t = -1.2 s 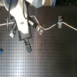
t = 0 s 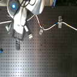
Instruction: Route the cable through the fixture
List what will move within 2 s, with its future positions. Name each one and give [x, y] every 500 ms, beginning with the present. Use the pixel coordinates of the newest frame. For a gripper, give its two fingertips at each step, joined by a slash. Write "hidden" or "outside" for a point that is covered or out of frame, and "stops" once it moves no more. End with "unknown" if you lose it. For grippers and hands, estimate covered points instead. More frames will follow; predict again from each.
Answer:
white cable with colored bands: [39, 22] [39, 24] [38, 26] [39, 27] [38, 27]
robot's right gripper: [25, 21]/[26, 20] [22, 23]/[22, 22] [18, 22]/[18, 21] [18, 21]/[18, 20] [19, 22]/[19, 21]

